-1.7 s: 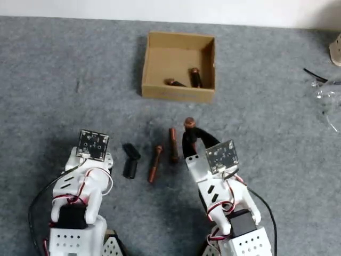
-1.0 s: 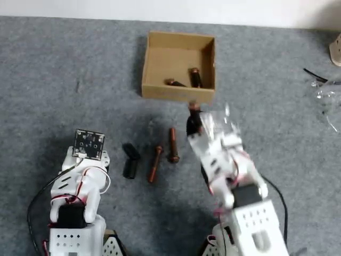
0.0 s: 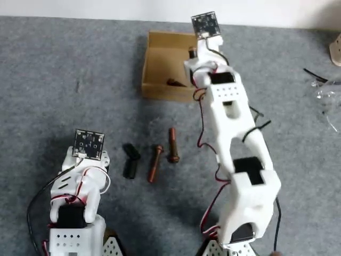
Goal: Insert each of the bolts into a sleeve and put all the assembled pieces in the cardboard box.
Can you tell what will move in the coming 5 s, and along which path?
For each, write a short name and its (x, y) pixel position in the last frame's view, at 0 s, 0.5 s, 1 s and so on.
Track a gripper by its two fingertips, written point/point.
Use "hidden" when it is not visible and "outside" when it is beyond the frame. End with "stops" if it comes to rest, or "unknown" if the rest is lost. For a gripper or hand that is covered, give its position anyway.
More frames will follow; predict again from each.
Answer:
copper bolt in black sleeve: (194, 60) (194, 66) (184, 79) (202, 80) (205, 79) hidden hidden (205, 78) stops
left gripper: (90, 139)/(100, 140) (90, 139)/(100, 140) (90, 139)/(100, 140) (90, 139)/(100, 140) (90, 139)/(100, 140) (90, 139)/(100, 140) (90, 139)/(100, 140) (90, 139)/(100, 140) (90, 139)/(100, 140) (88, 139)/(98, 140) (79, 139)/(88, 139)
right gripper: (190, 60)/(200, 58) (190, 66)/(200, 64) (190, 68)/(206, 64) (195, 60)/(212, 57) (197, 58)/(217, 55) (195, 84)/(216, 82) (192, 118)/(214, 115) (168, 158)/(193, 146) (159, 155)/(181, 148) (138, 163)/(160, 158) (138, 159)/(160, 159)

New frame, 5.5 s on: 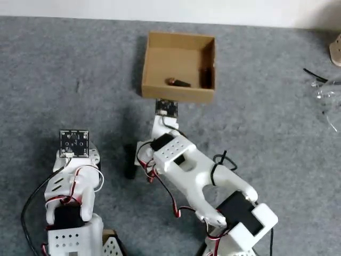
copper bolt: (155, 163) (155, 163) (155, 163) (155, 163) (160, 163) (155, 137) (194, 132) (220, 135) (223, 143) stops
left gripper: (79, 139)/(88, 139) (79, 139)/(88, 139) (79, 139)/(88, 139) (79, 139)/(88, 139) (79, 139)/(88, 139) (79, 139)/(88, 139) (79, 139)/(88, 139) (79, 139)/(88, 139) (81, 139)/(90, 140) (87, 140)/(95, 141) (94, 142)/(100, 142)
right gripper: (148, 156)/(169, 158) (149, 156)/(169, 158) (149, 156)/(166, 159) (151, 156)/(163, 159) (158, 154)/(166, 156) (152, 125)/(160, 126) (190, 124)/(199, 124) (214, 129)/(224, 130) (218, 138)/(227, 139) stops

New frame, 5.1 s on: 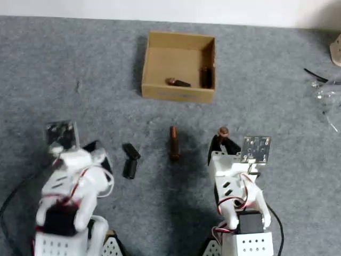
black sleeve: (131, 151) hidden hidden hidden hidden hidden hidden (124, 156) hidden hidden (115, 146)
left gripper: (96, 142)/(101, 142) (106, 150)/(117, 145) (114, 157)/(130, 149) (116, 159)/(132, 152) (117, 158)/(133, 150) (118, 156)/(134, 149) (119, 155)/(133, 148) (118, 154)/(127, 148) (116, 152)/(126, 148) (113, 149)/(124, 148) (111, 141)/(121, 143)

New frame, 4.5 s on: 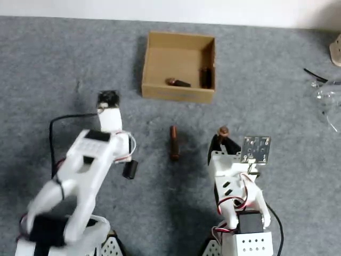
copper bolt: (223, 140) (223, 140) (223, 140) (216, 125) (195, 127) (190, 131) (185, 134) (181, 136) (176, 138) (171, 140) (164, 143)
black sleeve: hidden (115, 146) (112, 136) (144, 131) (170, 148) (169, 150) (168, 152) (166, 152) (164, 152) (162, 152) (160, 151)
left gripper: (113, 149)/(124, 148) (111, 141)/(121, 143) (112, 129)/(122, 130) (148, 121)/(157, 123) (173, 139)/(182, 146) (172, 141)/(181, 149) (171, 142)/(180, 153) (168, 142)/(176, 153) (166, 142)/(173, 153) (163, 142)/(170, 153) (160, 141)/(168, 152)
right gripper: (217, 135)/(225, 138) (217, 135)/(225, 138) (217, 135)/(225, 138) (215, 118)/(224, 122) (194, 119)/(205, 123) (189, 123)/(198, 126) (183, 126)/(192, 130) (179, 128)/(188, 131) (174, 129)/(183, 132) (170, 131)/(181, 132) (166, 133)/(190, 124)

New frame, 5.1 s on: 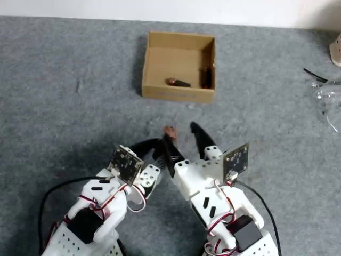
copper bolt: (163, 144) (149, 146) (137, 125) (125, 105) (139, 60) hidden (202, 56) hidden hidden hidden hidden
black sleeve: (159, 151) (149, 146) (137, 126) (125, 106) (139, 60) hidden hidden hidden hidden hidden hidden
left gripper: (160, 141)/(167, 152) (150, 134)/(160, 141) (138, 113)/(150, 118) (127, 92)/(140, 95) (151, 50)/(163, 55) (185, 53)/(195, 59) (195, 51)/(205, 57) (199, 49)/(210, 57) (197, 47)/(211, 57) (193, 45)/(211, 56) (200, 37)/(221, 49)
right gripper: (165, 134)/(192, 123) (175, 128)/(212, 118) (175, 127)/(210, 119) (174, 127)/(209, 119) (175, 126)/(209, 118) (176, 124)/(210, 116) (193, 118)/(227, 114) (200, 115)/(234, 113) stops

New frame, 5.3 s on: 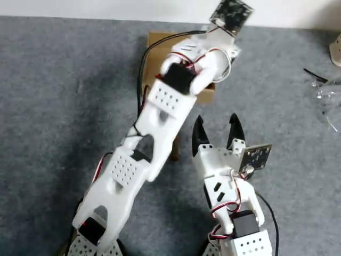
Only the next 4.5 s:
left gripper: (213, 28)/(236, 41) (188, 15)/(224, 31) (67, 25)/(102, 31) (23, 80)/(56, 81) (44, 118)/(71, 119) (76, 125)/(95, 126) (95, 132)/(110, 132) (93, 127)/(108, 127) (77, 124)/(91, 121) (72, 124)/(86, 120)
right gripper: (200, 115)/(234, 113) (200, 115)/(234, 113) (200, 115)/(234, 113) (200, 115)/(234, 113) (200, 115)/(234, 113) (200, 115)/(234, 113) (182, 123)/(217, 113) (157, 140)/(190, 122) (153, 152)/(184, 135) (148, 154)/(178, 137)

